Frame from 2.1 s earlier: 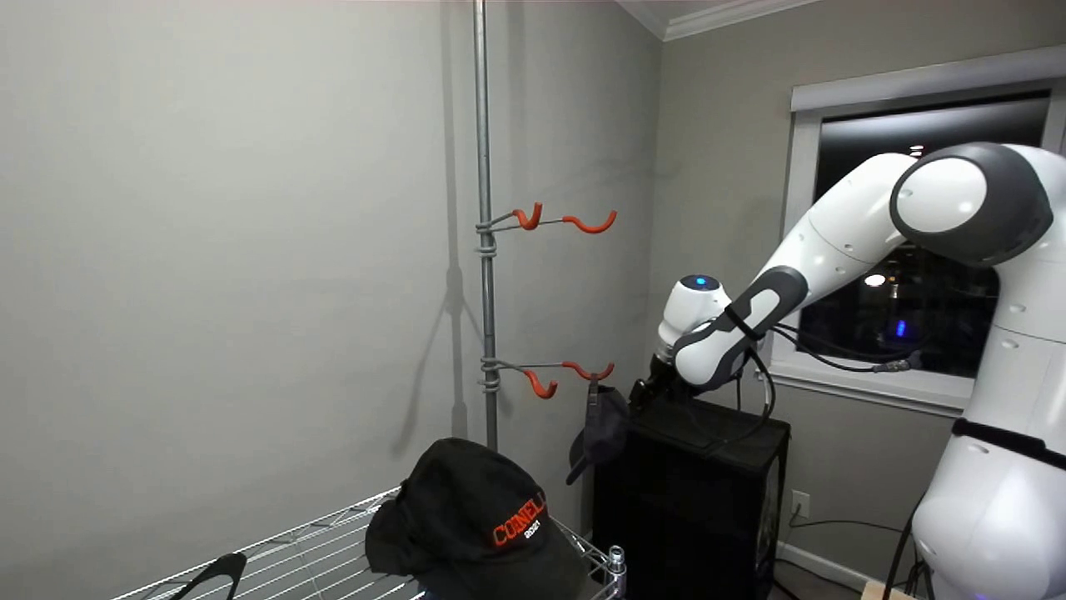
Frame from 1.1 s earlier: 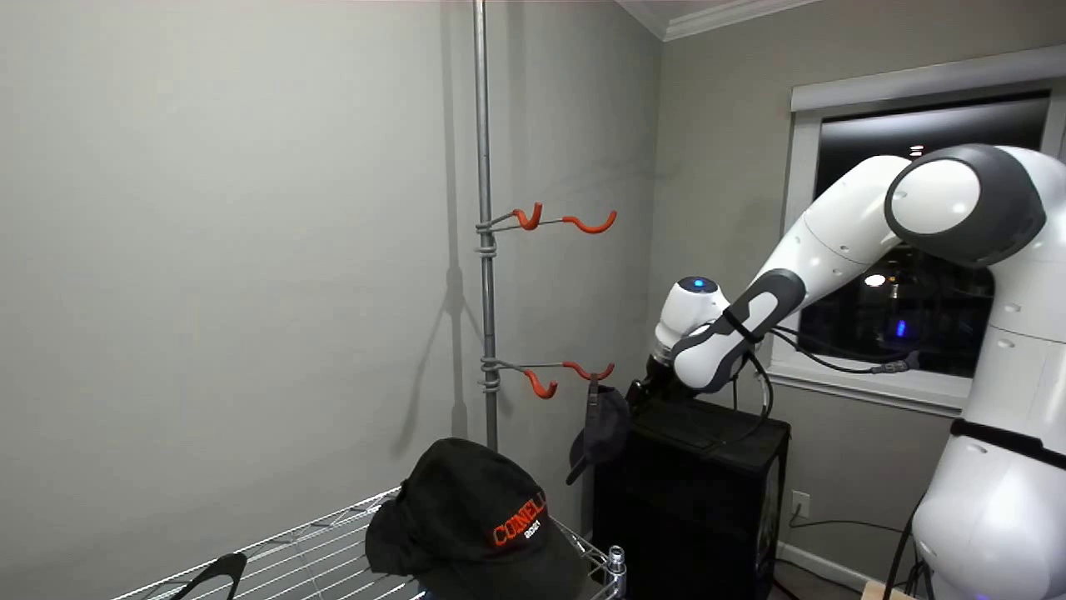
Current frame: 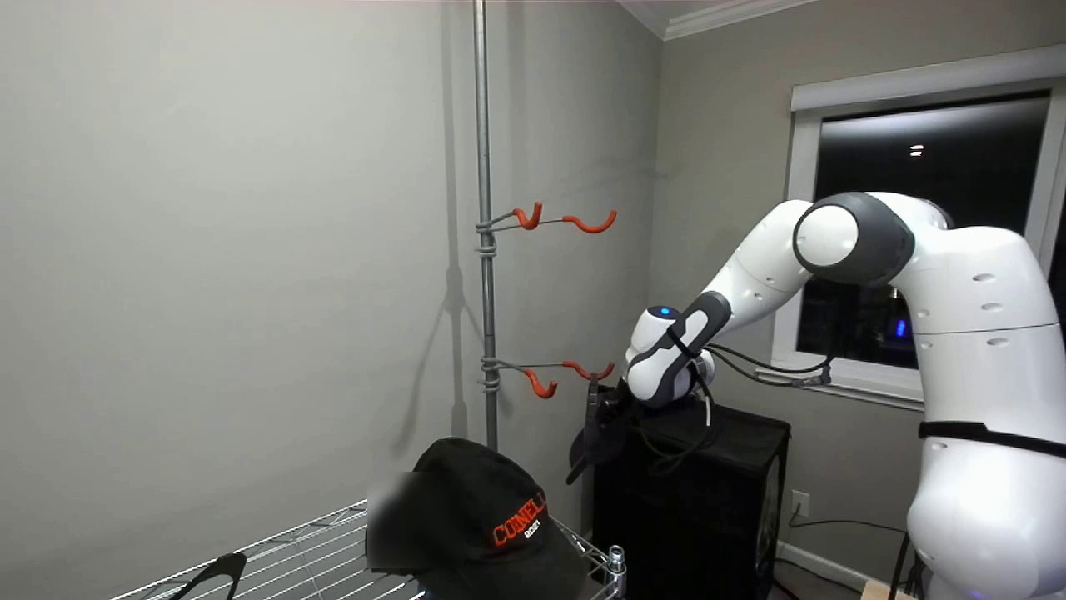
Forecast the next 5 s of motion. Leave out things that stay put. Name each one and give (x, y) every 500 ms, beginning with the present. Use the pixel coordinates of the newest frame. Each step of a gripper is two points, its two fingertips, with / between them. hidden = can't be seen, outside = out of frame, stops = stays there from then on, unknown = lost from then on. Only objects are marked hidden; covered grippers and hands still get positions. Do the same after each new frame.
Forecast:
dark gray baseball cap: (600, 428) (597, 428) (594, 428) (593, 426) (593, 425) (594, 425) (603, 414) (611, 390) (616, 367) (648, 343) (639, 361)
gripper: (634, 425)/(604, 432) (628, 408)/(601, 415) (627, 402)/(601, 411) (623, 399)/(599, 409) (611, 407)/(599, 413) (608, 407)/(607, 408) (612, 390)/(611, 391) (626, 351)/(625, 352) (628, 337)/(627, 338) (658, 308)/(657, 309) (649, 332)/(648, 332)

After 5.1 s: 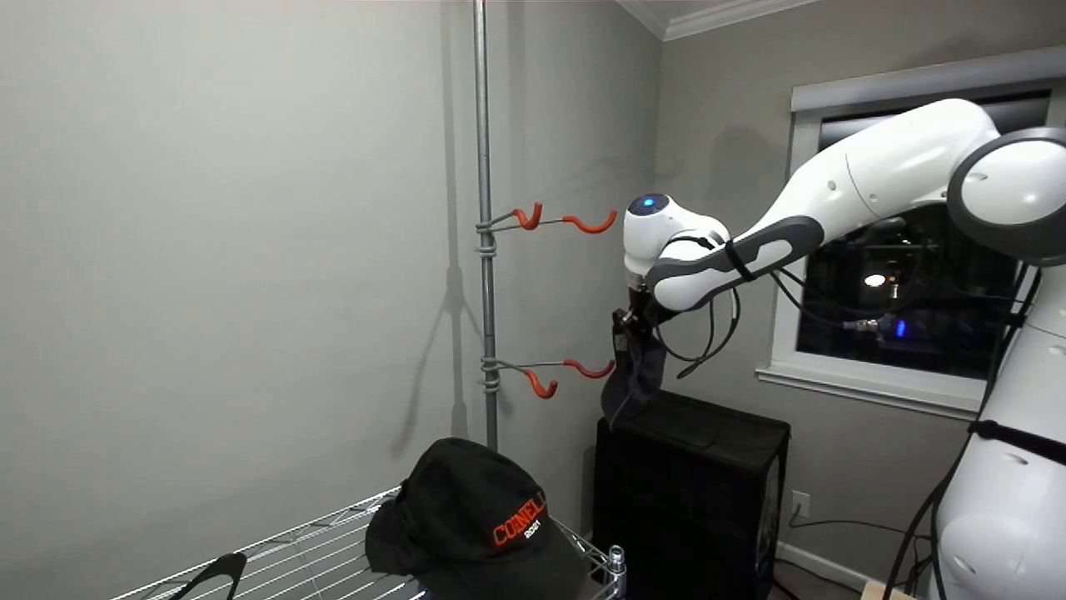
dark gray baseball cap: (633, 368) (633, 372) (620, 372) (609, 377) (588, 394) (577, 418) (556, 449) (525, 456) (507, 463) (495, 471) (488, 481)
gripper: (648, 334)/(647, 334) (641, 336)/(640, 337) (627, 328)/(625, 329) (619, 329)/(618, 330) (600, 339)/(598, 340) (588, 351)/(586, 353) (540, 390)/(538, 391) (485, 398)/(483, 400) (468, 415)/(466, 417) (452, 418)/(450, 419) (442, 411)/(424, 420)

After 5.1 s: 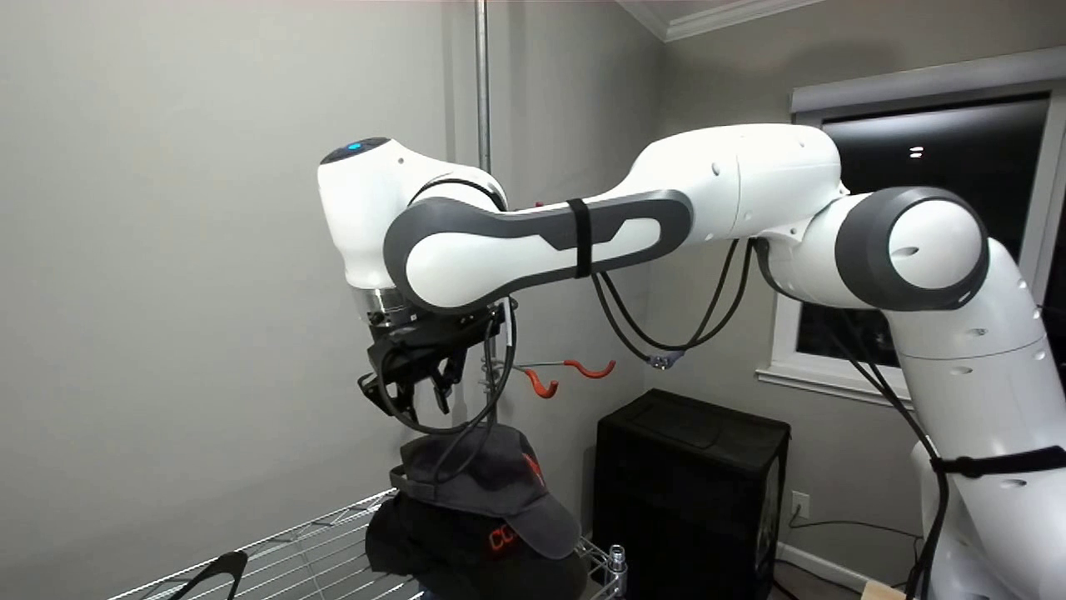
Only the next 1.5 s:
gripper: (444, 408)/(418, 421) (456, 388)/(406, 413) (489, 340)/(438, 368) (548, 303)/(503, 330)

